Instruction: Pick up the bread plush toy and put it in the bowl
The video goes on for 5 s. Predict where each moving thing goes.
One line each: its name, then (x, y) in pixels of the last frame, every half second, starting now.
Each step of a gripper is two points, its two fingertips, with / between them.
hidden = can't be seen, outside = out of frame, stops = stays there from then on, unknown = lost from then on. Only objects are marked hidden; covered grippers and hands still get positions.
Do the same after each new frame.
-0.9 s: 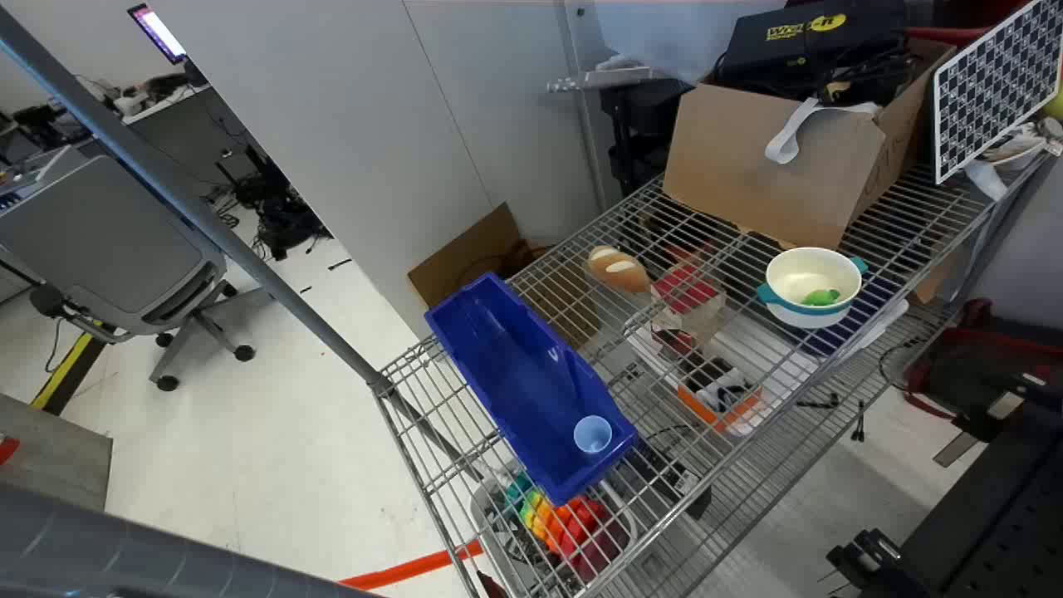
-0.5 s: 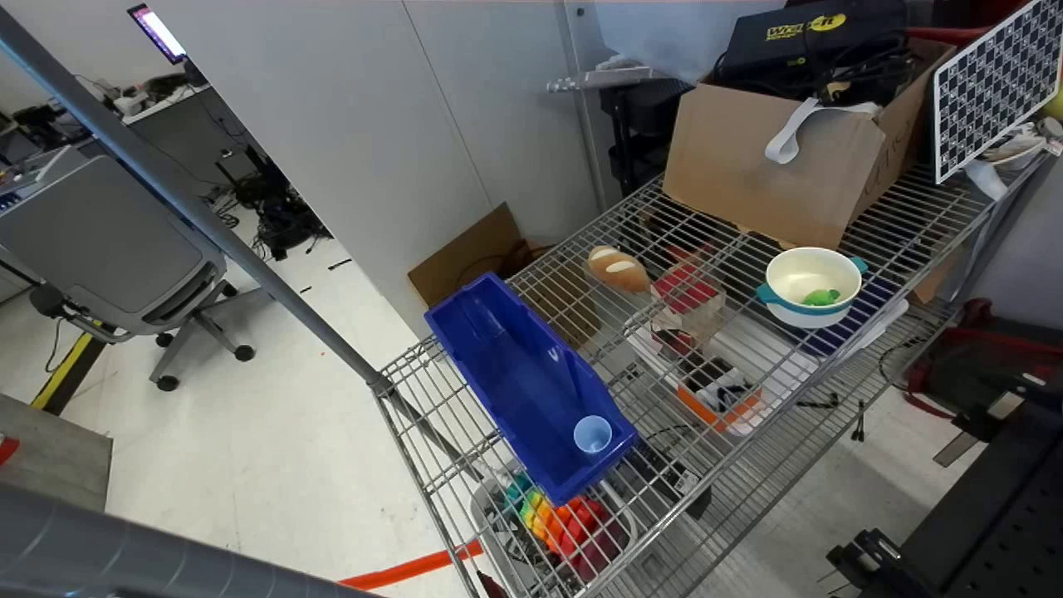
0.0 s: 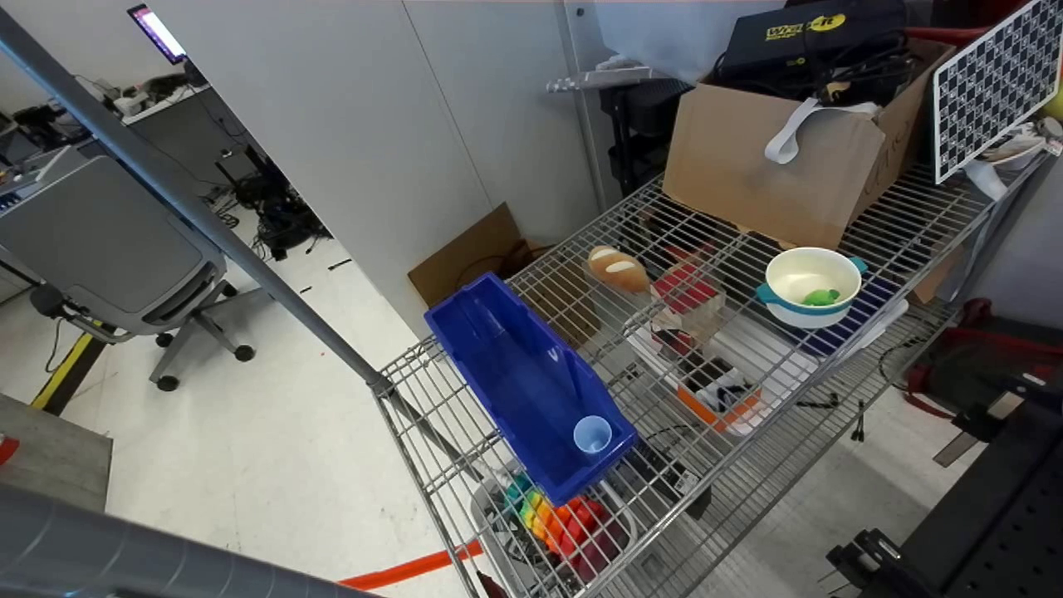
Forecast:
bread plush toy: (618, 269) (618, 269) (618, 269) (618, 269) (618, 269) (618, 269) (618, 269) (619, 269) (620, 268) (598, 264) (583, 261)
gripper: outside (927, 193)/(837, 223) (700, 213)/(625, 226) (645, 211)/(582, 216) (643, 211)/(588, 214) (648, 243)/(597, 244) (656, 261)/(608, 262) (652, 267)/(616, 268) (638, 263)/(630, 262) (622, 269)/(618, 268) (576, 255)/(572, 254)

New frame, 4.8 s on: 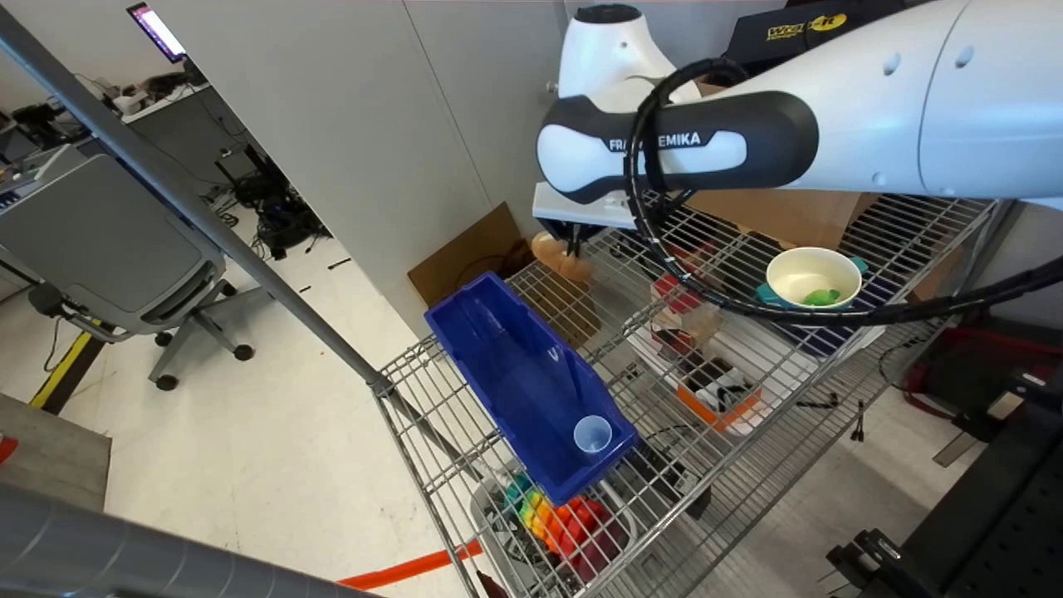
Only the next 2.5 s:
bread plush toy: (561, 257) (616, 265) (660, 321) (691, 361) (699, 370) (699, 370)
gripper: (577, 252)/(573, 251) (623, 256)/(619, 256) (666, 313)/(662, 314) (710, 353)/(706, 354) (734, 355)/(708, 361) (736, 290)/(672, 317)

